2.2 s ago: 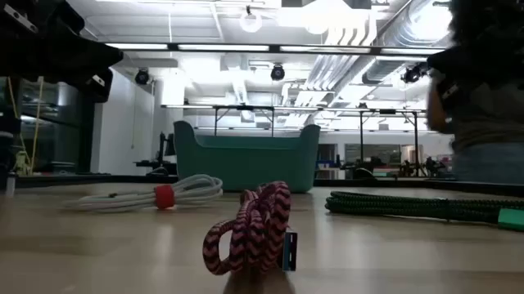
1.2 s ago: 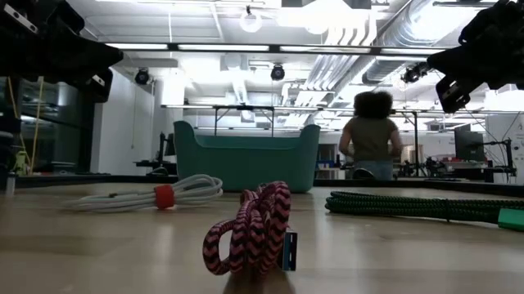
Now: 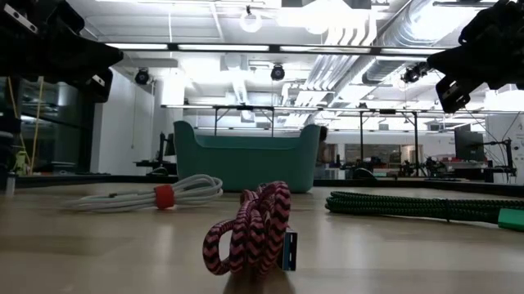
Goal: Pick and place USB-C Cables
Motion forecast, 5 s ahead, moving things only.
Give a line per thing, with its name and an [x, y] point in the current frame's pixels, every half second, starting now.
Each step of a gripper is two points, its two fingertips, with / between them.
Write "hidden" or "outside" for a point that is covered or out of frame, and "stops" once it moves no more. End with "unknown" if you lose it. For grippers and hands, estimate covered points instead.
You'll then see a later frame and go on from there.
robot's left gripper: [125, 59]/[125, 59] [125, 59]/[125, 59] [125, 59]/[125, 59] [125, 59]/[125, 59] [125, 59]/[125, 59] [125, 59]/[125, 59] [128, 48]/[128, 48] outside outside outside outside

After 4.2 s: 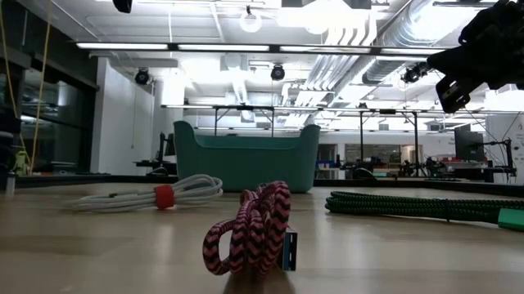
white coiled cable with red strap: [147, 194] [147, 194] [147, 194] [147, 194] [147, 194] [147, 194] [147, 194] [148, 194] [149, 194] [154, 148] [161, 3]
robot's left gripper: outside outside outside outside [226, 89]/[225, 76] [206, 165]/[207, 165] [190, 213]/[191, 224] [186, 219]/[185, 229] [185, 220]/[184, 221] [212, 143]/[212, 143] outside

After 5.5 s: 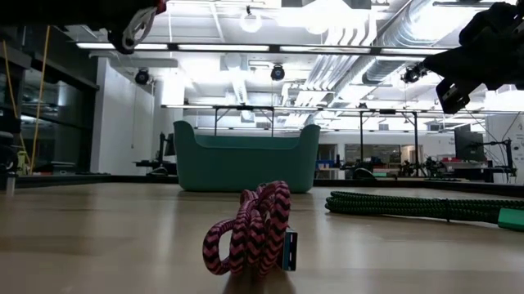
white coiled cable with red strap: [147, 16] [147, 16] [186, 29] [224, 41] [242, 91] hidden hidden hidden hidden hidden hidden
robot's left gripper: [166, 5]/[165, 4] [166, 3]/[166, 2] [194, 3]/[194, 2] [235, 39]/[235, 39] [247, 93]/[248, 93] [246, 159]/[246, 159] [241, 168]/[243, 169] [232, 173]/[235, 175] [228, 171]/[235, 175] [232, 159]/[242, 163] [242, 118]/[252, 116]

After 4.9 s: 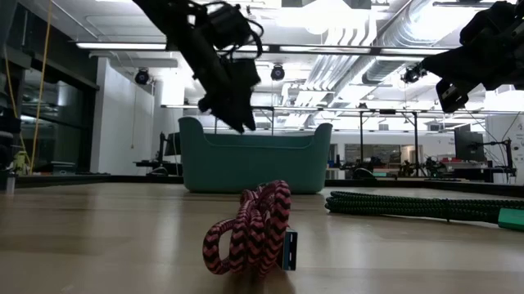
robot's left gripper: [240, 126]/[250, 126] [256, 62]/[263, 50] [208, 3]/outside outside [195, 27]/[191, 6] [173, 22]/[173, 21] [143, 29]/[143, 29] [139, 54]/[139, 54] stops
robot's right gripper: [422, 65]/[422, 65] [422, 65]/[422, 65] [419, 65]/[419, 65] [415, 46]/[411, 55] [412, 48]/[403, 73] [413, 47]/[403, 73] [413, 47]/[403, 73] [417, 26]/[404, 55] outside outside outside

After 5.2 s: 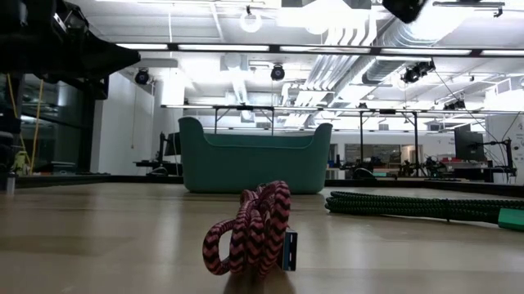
green and black braided cable: [432, 208] [432, 208] [432, 208] [432, 208] [432, 208] [432, 208] [432, 208] [426, 197] [397, 149] [368, 101] [349, 68]
robot's right gripper: outside [402, 27]/[394, 62] [425, 165]/[422, 166] [424, 187]/[427, 186] [437, 226]/[437, 218] [442, 235]/[440, 225] [446, 235]/[443, 227] [452, 231]/[451, 230] [447, 180]/[446, 180] [383, 115]/[383, 116] [334, 38]/[334, 38]

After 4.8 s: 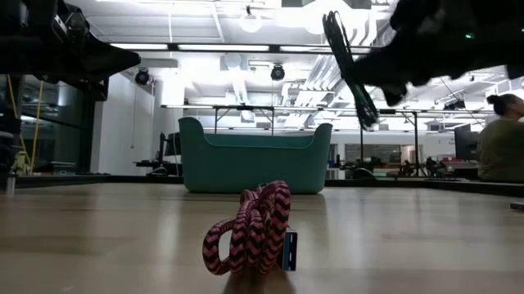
green and black braided cable: [350, 72] [347, 61] [343, 51] [340, 42] [340, 42] [340, 42] [340, 42] [339, 41] [314, 38] [288, 36] [277, 39]
robot's left gripper: [141, 59]/[141, 59] [141, 59]/[141, 59] [141, 59]/[141, 59] [140, 58]/[140, 58] [140, 58]/[140, 58] [140, 58]/[140, 58] [134, 48]/[134, 48] [141, 30]/[141, 30] [184, 13]/[183, 11] [236, 12]/outside [280, 27]/[283, 5]
robot's right gripper: [341, 69]/[341, 69] [333, 39]/[332, 40] [332, 39]/[332, 39] [332, 39]/[332, 39] [332, 39]/[332, 39] [332, 39]/[332, 39] [332, 39]/[332, 39] [332, 38]/[332, 38] [315, 43]/[315, 43] [277, 34]/[277, 34] [270, 39]/[270, 40]

